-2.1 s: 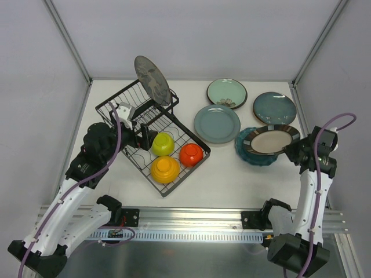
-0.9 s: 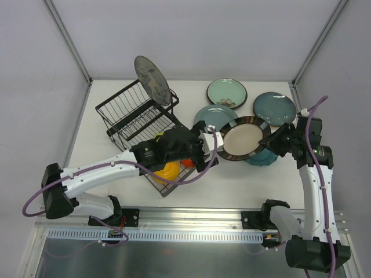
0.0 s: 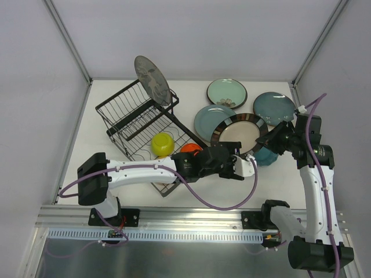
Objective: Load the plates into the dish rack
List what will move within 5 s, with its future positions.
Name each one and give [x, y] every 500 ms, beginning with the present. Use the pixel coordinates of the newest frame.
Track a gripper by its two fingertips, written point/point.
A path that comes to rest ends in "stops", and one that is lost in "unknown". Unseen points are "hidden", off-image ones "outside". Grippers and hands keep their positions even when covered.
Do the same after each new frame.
cream plate with dark striped rim: [239, 136] [239, 136] [240, 137] [230, 136] [218, 131] [203, 120] [191, 118] [180, 120] [169, 123] [154, 118] [140, 98]
robot's left gripper: [235, 146]/[237, 165] [237, 151]/[238, 160] [236, 151]/[236, 154] [225, 158]/[226, 160] [220, 143]/[221, 144] [204, 123]/[206, 123] [193, 109]/[194, 109] [181, 104]/[183, 103] [166, 112]/[167, 112] [149, 112]/[151, 112] [136, 88]/[138, 87]
robot's right gripper: [258, 140]/[258, 140] [258, 139]/[258, 140] [258, 139]/[259, 141] [254, 129]/[264, 139] [259, 128]/[273, 140] [261, 130]/[275, 142] [261, 131]/[275, 143] [260, 132]/[274, 144] stops

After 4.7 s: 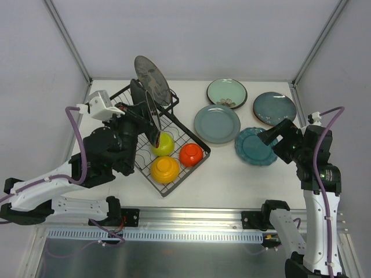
cream plate with dark striped rim: [145, 113] [136, 87] [142, 80] [147, 82] stops
robot's left gripper: [142, 101]/[143, 100] [132, 73]/[134, 71] [140, 64]/[141, 63] [144, 65]/[145, 63] [145, 62]/[146, 61] [142, 64]/[144, 62] [145, 67]/[146, 66] [146, 71]/[147, 70] [145, 73]/[151, 66] [142, 70]/[152, 61] [149, 69]/[163, 58]

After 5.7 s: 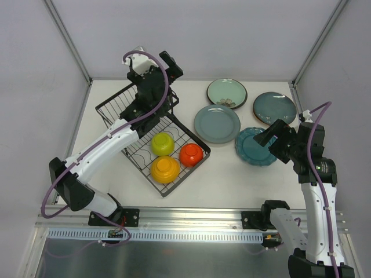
teal scalloped plate: [257, 147] [257, 147] [257, 147] [257, 147] [257, 147] [256, 145] [256, 141] [258, 142] [256, 142] [247, 139] [233, 142]
robot's left gripper: [150, 70]/[172, 58] [135, 74]/[162, 70] [135, 105]/[160, 115] [149, 126]/[168, 138] [155, 140]/[172, 152] [152, 141]/[168, 154] [152, 141]/[168, 153] [154, 142]/[170, 154] [164, 142]/[179, 158] [190, 140]/[201, 162] [211, 143]/[216, 167]
robot's right gripper: [255, 137]/[270, 148] [255, 137]/[271, 149] [254, 144]/[269, 157] [257, 149]/[267, 165] [264, 156]/[271, 173] [264, 146]/[269, 162] [266, 154]/[266, 156] [269, 151]/[269, 151] [270, 152]/[270, 153] [260, 144]/[261, 144] [250, 146]/[250, 146]

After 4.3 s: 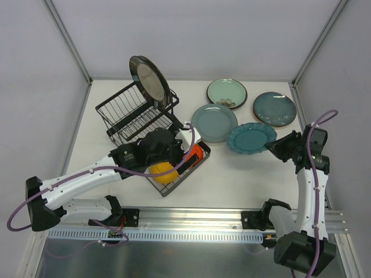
teal scalloped plate: [252, 138] [235, 142] [230, 141] [228, 142] [227, 144] [224, 143] [219, 140] [209, 125] hidden [169, 120] [159, 111]
robot's left gripper: [182, 141]/[195, 161] [205, 142]/[213, 165] [221, 147]/[223, 171] [227, 152]/[227, 168] [226, 158]/[226, 161] [224, 159]/[225, 161] [217, 158]/[218, 160] [216, 136]/[218, 138] [196, 121]/[198, 122] [181, 127]/[183, 128] [156, 120]/[159, 120]
robot's right gripper: [267, 145]/[267, 145] [252, 146]/[252, 146] [248, 146]/[248, 146] [246, 147]/[246, 147] [246, 147]/[246, 147] [243, 139]/[249, 147] [246, 128]/[259, 138] [252, 130]/[267, 140] [255, 131]/[271, 141] [254, 134]/[269, 144] [254, 134]/[270, 144]

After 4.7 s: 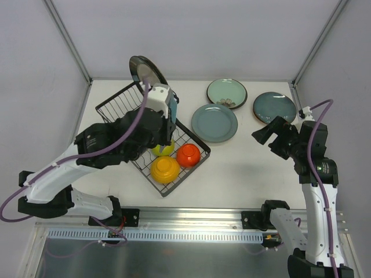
teal scalloped plate: [169, 120] [155, 107] [141, 93] [133, 84] [135, 82] [140, 84] [143, 86] stops
robot's left gripper: [173, 124]/[175, 125] [154, 116]/[156, 117] [147, 89]/[149, 89] [129, 70]/[132, 68] [136, 70]/[137, 69] [139, 71]/[141, 69] [141, 76]/[142, 75] [142, 78]/[144, 76] [142, 75]/[147, 70] [139, 76]/[151, 65] [123, 85]/[143, 73]

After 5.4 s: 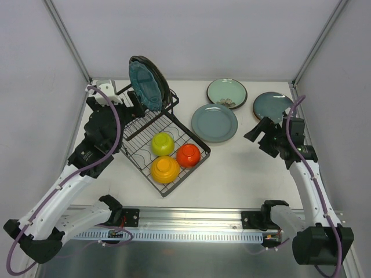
dark teal plate with brown edge: [275, 109] [275, 109] [275, 109] [275, 109] [275, 109] [274, 110] [265, 119] [259, 127] [255, 132] stops
robot's left gripper: [112, 98]/[138, 95] [101, 108]/[124, 105] [97, 116]/[121, 114] [91, 116]/[116, 113] stops
robot's right gripper: [245, 136]/[260, 146] [238, 133]/[250, 143] [251, 125]/[261, 137] [273, 121]/[277, 136] [277, 121]/[279, 132] [276, 123]/[277, 128] [272, 130]/[273, 134] [262, 144]/[263, 148] [259, 148]/[263, 156] [264, 149]/[268, 155] [268, 149]/[269, 151]

